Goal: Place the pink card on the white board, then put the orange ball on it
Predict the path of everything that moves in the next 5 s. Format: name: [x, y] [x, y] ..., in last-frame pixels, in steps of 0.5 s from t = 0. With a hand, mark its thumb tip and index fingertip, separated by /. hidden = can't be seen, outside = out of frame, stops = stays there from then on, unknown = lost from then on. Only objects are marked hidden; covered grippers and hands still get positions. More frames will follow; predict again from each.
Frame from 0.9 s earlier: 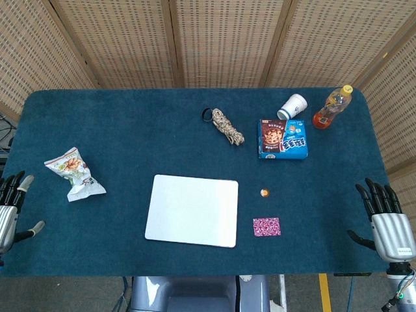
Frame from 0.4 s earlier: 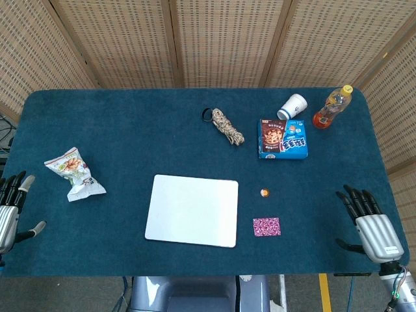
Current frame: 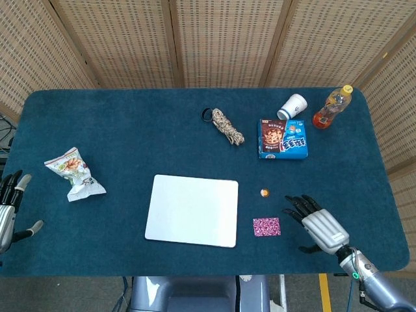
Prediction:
pink patterned card: [266, 227] [266, 227] [266, 227] [266, 227] [266, 226] [264, 226] [253, 220] [230, 211] [205, 215] stops
left robot hand: [42, 222]/[30, 175] [42, 220]/[29, 173] [42, 219]/[29, 173] [42, 219]/[29, 173] [42, 219]/[29, 173] [42, 219]/[29, 173] [40, 218]/[27, 172] [38, 215]/[23, 168] [35, 214]/[20, 168] [39, 216]/[25, 169] [41, 216]/[29, 170]
right robot hand: [299, 248]/[282, 211] [280, 237]/[265, 207] [276, 236]/[262, 208] [274, 237]/[261, 212] [272, 236]/[260, 214] [270, 234]/[258, 214] [261, 228]/[248, 207] [237, 220]/[225, 198] [213, 219]/[194, 186] [249, 207]/[237, 177] [265, 199]/[258, 178]

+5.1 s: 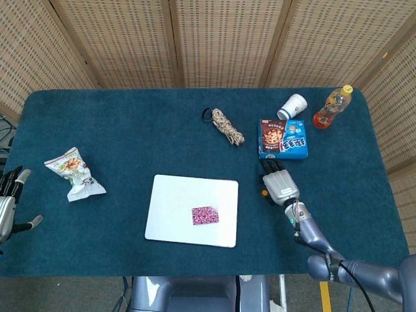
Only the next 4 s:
small orange ball: [265, 192] [265, 192] [265, 193] [266, 194] [259, 196] [231, 207] hidden hidden [203, 213]
right robot hand: [267, 198]/[261, 179] [266, 198]/[261, 185] [265, 198]/[261, 187] [266, 198]/[262, 188] [259, 200]/[255, 189] [231, 212]/[222, 197] [205, 218]/[197, 206] [199, 219]/[190, 205] [205, 218]/[191, 196]

